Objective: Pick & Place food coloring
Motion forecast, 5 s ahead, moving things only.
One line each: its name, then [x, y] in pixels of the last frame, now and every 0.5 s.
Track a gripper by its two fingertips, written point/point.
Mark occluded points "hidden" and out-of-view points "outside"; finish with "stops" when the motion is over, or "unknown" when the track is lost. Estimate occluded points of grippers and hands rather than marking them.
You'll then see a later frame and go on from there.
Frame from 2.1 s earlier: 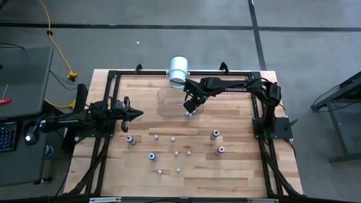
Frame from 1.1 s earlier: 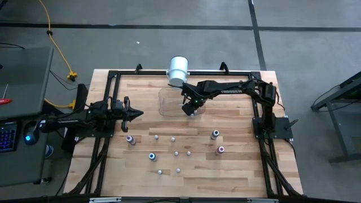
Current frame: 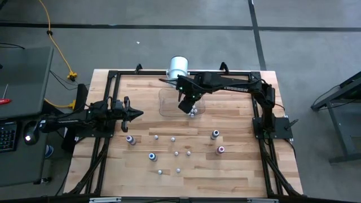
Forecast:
robot's right gripper: [188, 101]/[190, 99] [188, 127]/[187, 123] [193, 149]/[191, 146] [194, 157]/[192, 154] [191, 155]/[189, 149] [190, 157]/[187, 151] stops

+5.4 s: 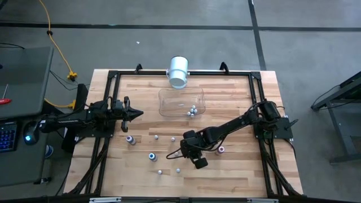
robot's right gripper: [189, 156]/[188, 154] [188, 154]/[188, 153] [180, 138]/[180, 136] [181, 106]/[182, 105] [189, 101]/[190, 100] [189, 104]/[190, 102] [188, 106]/[189, 104] [187, 106]/[189, 103] [181, 102]/[182, 99] [176, 124]/[175, 120] [176, 144]/[175, 140]

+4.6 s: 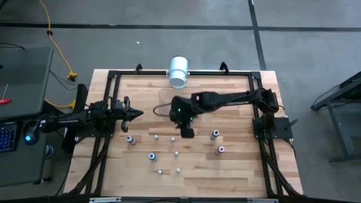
robot's right gripper: [176, 128]/[175, 124] [176, 145]/[175, 141] [176, 143]/[175, 137] [175, 139]/[174, 132] [173, 143]/[172, 136] [173, 143]/[172, 136] [173, 142]/[172, 136] [172, 142]/[172, 137] [173, 141]/[172, 137] [172, 139]/[172, 138] [172, 131]/[171, 130]

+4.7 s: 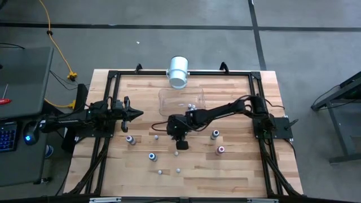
robot's right gripper: [172, 138]/[172, 137] [168, 124]/[168, 123] [172, 105]/[172, 103] [187, 95]/[188, 94] [194, 97]/[195, 96] [194, 97]/[195, 96] [193, 98]/[195, 97] [192, 102]/[194, 101] [192, 102]/[194, 101] [192, 102]/[195, 101] [185, 98]/[188, 96]

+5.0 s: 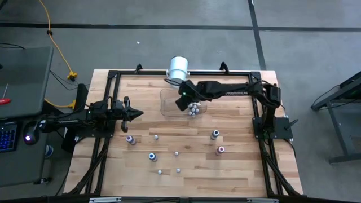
robot's right gripper: [185, 98]/[188, 96] [176, 113]/[176, 109] [178, 142]/[176, 138] [167, 151]/[166, 147] [157, 145]/[157, 141] [156, 140]/[155, 133] [156, 141]/[155, 134] [157, 139]/[157, 132] [155, 139]/[155, 133] stops

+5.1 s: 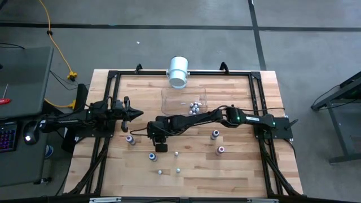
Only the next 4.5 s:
robot's right gripper: [156, 139]/[156, 136] [155, 139]/[155, 137] [157, 134]/[157, 131] [171, 109]/[172, 107] [181, 94]/[182, 92] [188, 101]/[189, 100] [191, 94]/[192, 93] [188, 95]/[190, 94] [188, 97]/[190, 96] [188, 100]/[190, 99]

